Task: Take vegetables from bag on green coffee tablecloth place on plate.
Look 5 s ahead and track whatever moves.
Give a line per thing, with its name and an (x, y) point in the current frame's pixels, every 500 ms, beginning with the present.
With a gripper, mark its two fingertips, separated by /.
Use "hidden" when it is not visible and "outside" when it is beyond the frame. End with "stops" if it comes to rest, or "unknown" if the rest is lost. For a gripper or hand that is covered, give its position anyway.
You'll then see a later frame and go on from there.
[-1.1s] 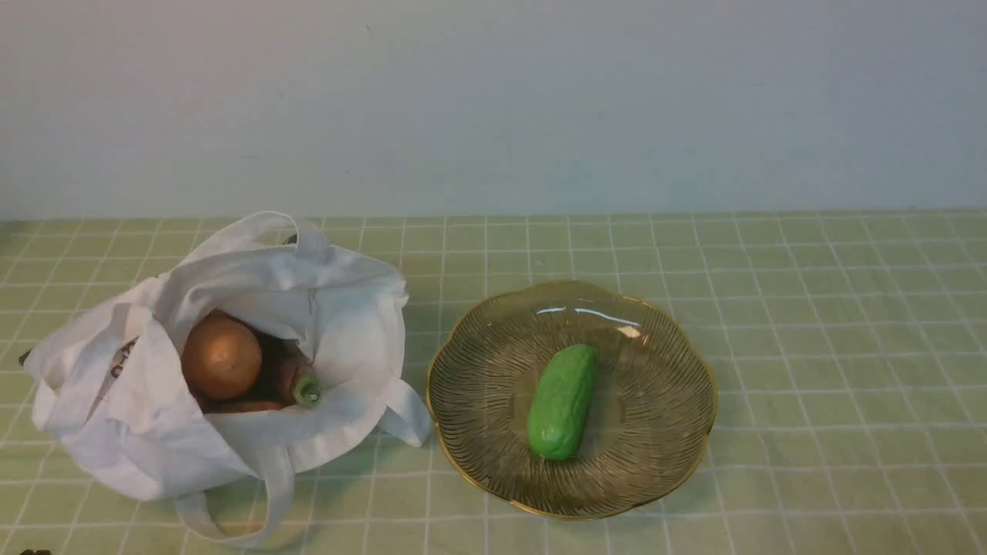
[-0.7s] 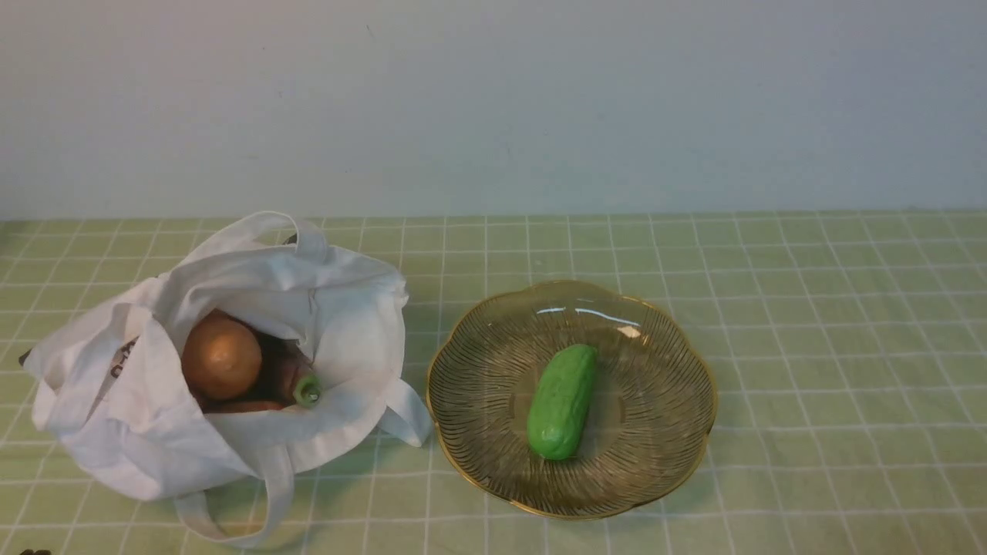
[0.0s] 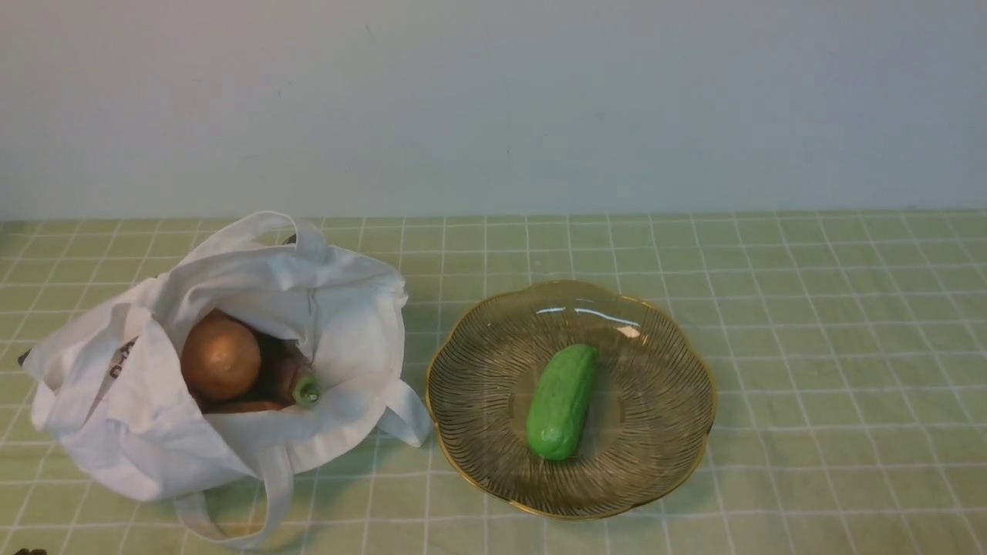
purple eggplant: (276, 368) (276, 368) (276, 368) (276, 368) (276, 368) (276, 368) (276, 368) (269, 366) (256, 350) (318, 328) (496, 326)
brown potato: (220, 356) (220, 356) (220, 356) (220, 356) (220, 356) (220, 356) (220, 356) (213, 355) (211, 350) (235, 348) (255, 352)
robot's left gripper: outside (14, 495)/(15, 495) outside outside (176, 394)/(176, 394) (301, 340)/(304, 342) (280, 348)/(339, 362) (263, 383)/(327, 405) (250, 368)/(282, 381) (265, 314)/(299, 327) (501, 353)/(530, 374)

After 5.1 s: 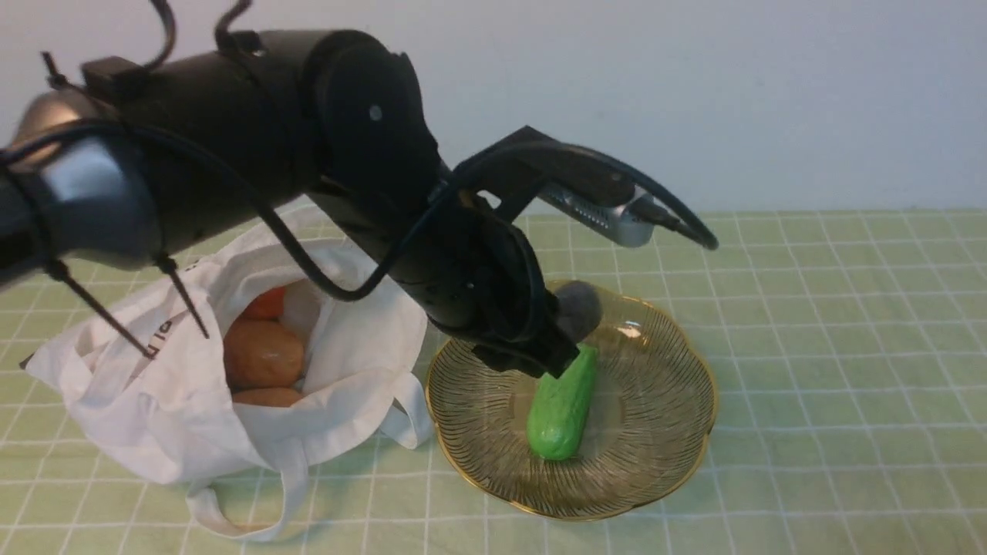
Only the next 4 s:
purple eggplant: (543, 325) (521, 390) (539, 389) stops
green cucumber: (561, 402) (575, 410) stops
robot's left gripper: (520, 345)/(547, 367) (501, 368)/(541, 400) (474, 257)/(482, 261) (359, 221)/(359, 221) (158, 228)/(158, 228) outside (29, 551)/(29, 551) outside outside

